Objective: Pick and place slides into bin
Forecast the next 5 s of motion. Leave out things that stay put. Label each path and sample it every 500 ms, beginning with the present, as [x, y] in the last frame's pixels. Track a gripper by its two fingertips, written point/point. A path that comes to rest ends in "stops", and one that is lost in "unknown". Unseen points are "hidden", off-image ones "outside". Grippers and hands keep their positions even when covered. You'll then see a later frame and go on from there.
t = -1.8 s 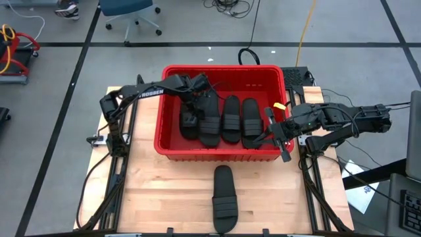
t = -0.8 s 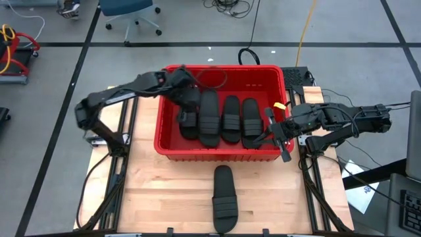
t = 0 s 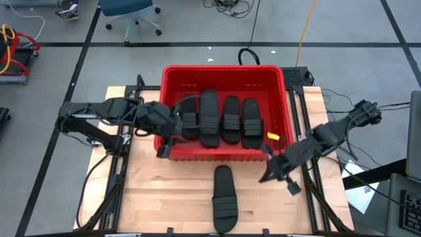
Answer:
black slide sandal: [224, 199] [224, 199] [224, 199] [224, 199] [224, 199] [224, 199] [225, 199] [231, 200] [237, 191] [247, 154] [251, 109]
robot's left gripper: [189, 134]/[188, 141] [186, 150]/[184, 157] [181, 163]/[178, 170] [180, 165]/[177, 172] [180, 165]/[177, 172] [180, 165]/[177, 172] [180, 165]/[177, 172] [180, 165]/[177, 172] [180, 165]/[177, 172] [182, 162]/[179, 170] [187, 146]/[186, 153]
robot's right gripper: [262, 182]/[262, 182] [257, 208]/[257, 208] [242, 208]/[241, 206] [235, 208]/[232, 201] [228, 200]/[227, 193] [227, 203]/[226, 197] [230, 209]/[229, 203] [232, 209]/[232, 209] [243, 204]/[243, 204] [258, 163]/[258, 163] [253, 114]/[253, 114]

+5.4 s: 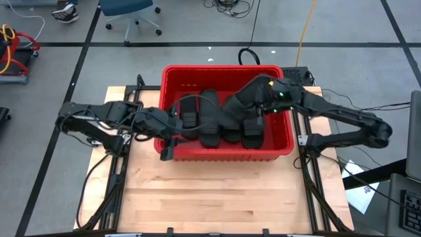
black slide sandal: [245, 103] [240, 108] [235, 112] [232, 116] stops
robot's left gripper: [190, 134]/[189, 141] [190, 126]/[190, 133] [190, 123]/[191, 130] [190, 123]/[191, 130] [190, 123]/[191, 130] [190, 123]/[191, 130] [190, 123]/[190, 129] [179, 112]/[179, 112] [170, 118]/[170, 118] [156, 118]/[156, 118] [148, 121]/[148, 121]
robot's right gripper: [242, 109]/[242, 109] [243, 110]/[243, 110] [237, 121]/[237, 121] [233, 123]/[233, 123] [234, 124]/[234, 123] [236, 124]/[234, 117] [242, 117]/[241, 109] [262, 114]/[262, 114] [275, 128]/[275, 128] [281, 128]/[281, 128] [284, 131]/[284, 131]

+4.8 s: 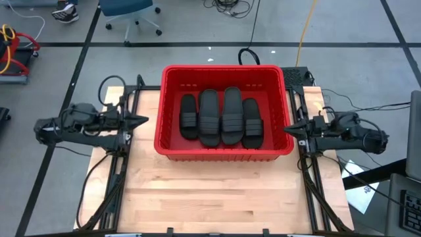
robot's left gripper: [150, 120]/[150, 120] [147, 123]/[147, 123] [152, 131]/[152, 131] [160, 137]/[160, 137] [161, 142]/[161, 142] [160, 141]/[160, 141] [161, 138]/[161, 138] [161, 135]/[161, 136] [158, 150]/[158, 151] [148, 169]/[147, 170] [145, 172]/[144, 172]
robot's right gripper: [284, 130]/[284, 130] [280, 132]/[280, 132] [273, 138]/[273, 138] [275, 155]/[275, 155] [287, 166]/[287, 166] [299, 172]/[299, 172] [316, 177]/[316, 177] [310, 183]/[310, 183] [303, 184]/[303, 184] [303, 185]/[303, 185] [314, 189]/[314, 189]

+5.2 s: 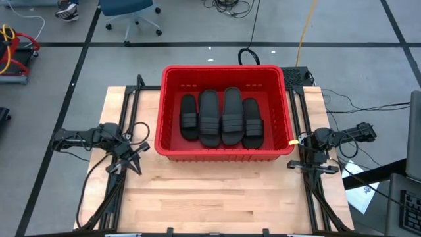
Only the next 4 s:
robot's left gripper: [140, 175]/[140, 175] [146, 170]/[146, 170] stops

